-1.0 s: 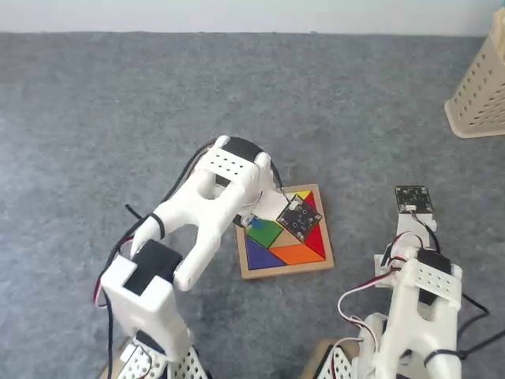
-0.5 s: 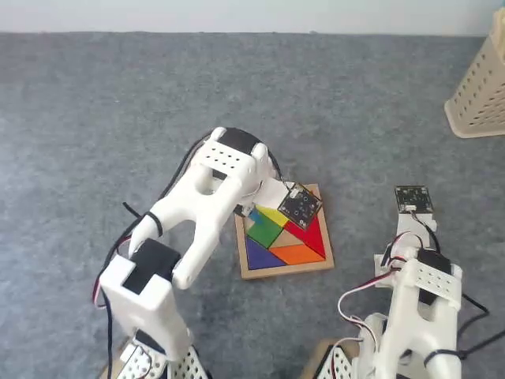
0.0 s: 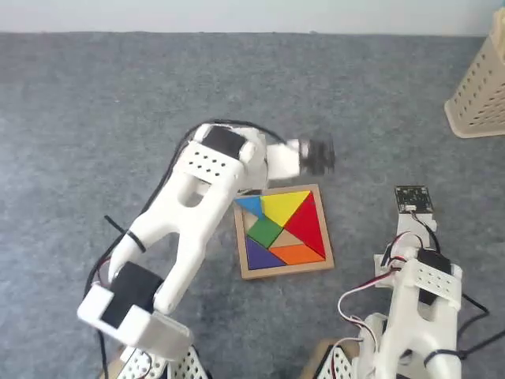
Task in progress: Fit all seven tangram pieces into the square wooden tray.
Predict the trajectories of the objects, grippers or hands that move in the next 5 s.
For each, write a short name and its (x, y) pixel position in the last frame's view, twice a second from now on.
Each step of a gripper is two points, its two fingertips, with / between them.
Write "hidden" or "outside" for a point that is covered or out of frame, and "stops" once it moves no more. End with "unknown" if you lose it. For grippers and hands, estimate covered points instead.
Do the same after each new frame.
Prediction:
left gripper: (248, 194)/(248, 187) (252, 198)/(247, 193) (256, 204)/(250, 200) (257, 211)/(251, 206) (256, 216)/(249, 212) (236, 177)/(229, 174) (234, 167)/(228, 164) (195, 155)/(190, 155) (174, 190)/(167, 191) (152, 225)/(144, 226) (144, 240)/(135, 242)
right gripper: (397, 254)/(407, 254) (397, 254)/(407, 254) (397, 254)/(407, 254) (397, 254)/(407, 254) (397, 254)/(407, 254) (395, 257)/(406, 257) (382, 257)/(391, 255) (369, 251)/(379, 249) (367, 256)/(376, 254) (365, 262)/(374, 259) (364, 264)/(373, 261)

